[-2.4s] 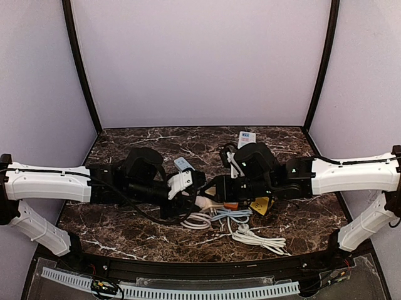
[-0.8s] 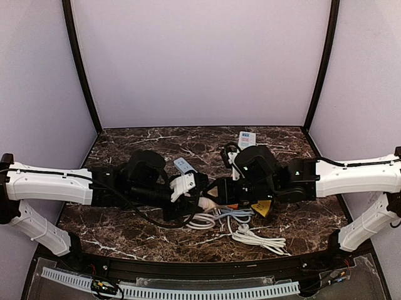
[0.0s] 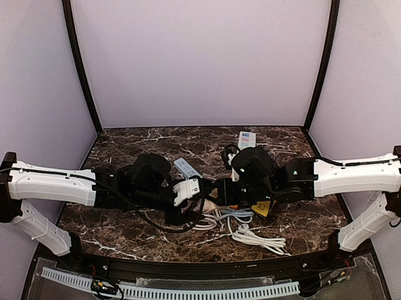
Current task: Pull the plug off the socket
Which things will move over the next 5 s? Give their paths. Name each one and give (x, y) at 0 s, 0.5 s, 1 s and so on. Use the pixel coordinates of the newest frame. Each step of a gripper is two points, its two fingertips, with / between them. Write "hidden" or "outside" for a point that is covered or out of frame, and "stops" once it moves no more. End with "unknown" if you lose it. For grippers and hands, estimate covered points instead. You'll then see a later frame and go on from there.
beige cube socket: (215, 197) (215, 198) (215, 201) (218, 200) (224, 193) (220, 193) (217, 191) (215, 192) (214, 193) stops
pink plug: (205, 204) (205, 206) (206, 208) (209, 207) (213, 199) (210, 197) (206, 197) (204, 198) (204, 198) (204, 200) (204, 202)
yellow cube socket: (263, 206) (263, 206) (264, 206) (267, 206) (274, 205) (287, 211) stops
robot's left gripper: (201, 198)/(204, 216) (200, 200)/(203, 217) (201, 204)/(202, 213) (203, 211)/(203, 211) (203, 195)/(204, 216) (202, 185)/(205, 211) (203, 189)/(208, 214) (201, 193)/(205, 208) (200, 197)/(203, 206) (201, 197)/(203, 207) (200, 202)/(202, 211)
robot's right gripper: (207, 194)/(220, 194) (205, 196)/(219, 195) (205, 196)/(219, 195) (210, 202)/(222, 197) (217, 189)/(230, 188) (215, 185)/(229, 185) (211, 183)/(225, 185) (206, 185)/(220, 187) (204, 188)/(218, 189) (204, 189)/(218, 187) (206, 190)/(221, 191)

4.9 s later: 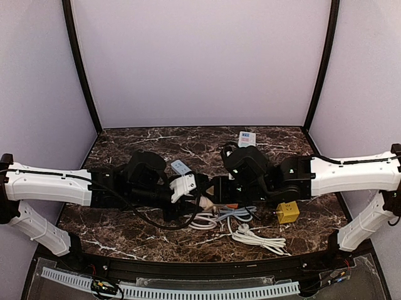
beige cube socket: (213, 196) (213, 194) (212, 192) (213, 191) (213, 189) (213, 187) (211, 183) (211, 184) (211, 184) (211, 182) (210, 185)
pink plug: (204, 202) (203, 199) (202, 197) (203, 196) (203, 194) (203, 192) stops
robot's left gripper: (201, 201)/(202, 210) (200, 201)/(202, 210) (199, 195)/(202, 203) (202, 191)/(205, 204) (202, 185)/(209, 205) (203, 183)/(212, 196) (202, 184)/(210, 193) (203, 188)/(208, 194) (203, 190)/(207, 196) (203, 193)/(206, 199) (199, 191)/(204, 197)
robot's right gripper: (206, 190)/(221, 190) (205, 190)/(220, 190) (203, 186)/(217, 184) (208, 182)/(223, 182) (208, 182)/(223, 180) (210, 177)/(225, 173) (208, 172)/(224, 169) (206, 174)/(222, 170) (204, 176)/(218, 171) stops

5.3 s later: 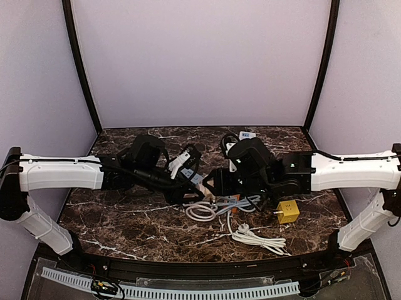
beige cube socket: (211, 189) (210, 193) (209, 195) (210, 196) (212, 196) (213, 195) (210, 187) (204, 179) (191, 180) (185, 188) (200, 202)
pink plug: (200, 191) (200, 195) (200, 196) (200, 196) (201, 197) (203, 193) (201, 183) (194, 175) (181, 176) (181, 188) (202, 210)
round pink power strip: hidden hidden hidden (181, 190) (181, 190) (182, 192) (180, 201) (175, 208) (172, 207) hidden hidden
light blue power strip: (189, 174) (189, 174) (189, 174) (188, 173) (187, 173) (186, 173) (183, 173) (178, 171) (174, 166) (170, 163) (167, 163)
robot's left gripper: (198, 190)/(202, 196) (197, 192)/(199, 194) (194, 191)/(199, 198) (180, 191)/(190, 205) (187, 197)/(195, 208) (199, 204)/(200, 205) (197, 193)/(197, 193) (193, 189)/(194, 189) (173, 187)/(173, 187) (178, 196)/(180, 198) (192, 210)/(204, 219)
robot's right gripper: (204, 183)/(222, 181) (199, 187)/(219, 187) (203, 188)/(216, 190) (208, 187)/(220, 189) (208, 189)/(221, 190) (210, 186)/(222, 188) (221, 165)/(242, 169) (212, 190)/(233, 190) (207, 183)/(222, 186) (210, 184)/(226, 188) (214, 190)/(231, 195)

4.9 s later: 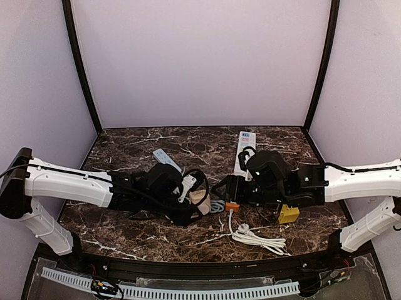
beige cube socket: (200, 201) (200, 210) (200, 219) (200, 220) (200, 220) (199, 212) (195, 196) (193, 187) stops
pink plug: (202, 209) (202, 220) (202, 231) (202, 234) (203, 233) (203, 225) (203, 206) (202, 196) stops
light blue power strip: (167, 163) (167, 163) (166, 164) (166, 164) (166, 164) (165, 164) (161, 163) (159, 163) stops
robot's left gripper: (192, 208)/(201, 216) (187, 203)/(202, 217) (193, 204)/(204, 229) (197, 205)/(204, 228) (199, 212)/(204, 228) (197, 209)/(203, 222) (190, 182)/(199, 189) (188, 180)/(196, 186) stops
robot's right gripper: (214, 190)/(231, 194) (219, 197)/(236, 202) (226, 197)/(244, 203) (227, 198)/(245, 204) (225, 198)/(243, 204) (224, 198)/(242, 204) (203, 205)/(221, 209) (193, 197)/(207, 202) (193, 196)/(201, 199) stops

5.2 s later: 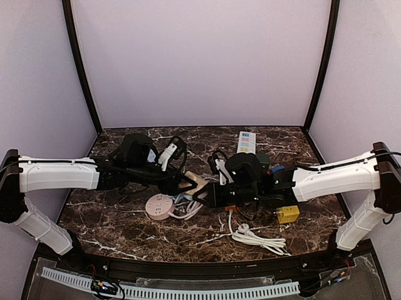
pink plug: (202, 193) (202, 192) (202, 192) (200, 189) (198, 187) (198, 186) (199, 187) (199, 187) (198, 188) (201, 187) (205, 185)
robot's right gripper: (195, 198)/(202, 197) (194, 199)/(202, 197) (193, 194)/(206, 194) (190, 187)/(206, 192) (194, 186)/(207, 191) (193, 184)/(202, 188) (194, 186)/(200, 189) (195, 187)/(201, 189) (193, 188)/(201, 191) (197, 190)/(203, 192) (200, 185)/(206, 187)

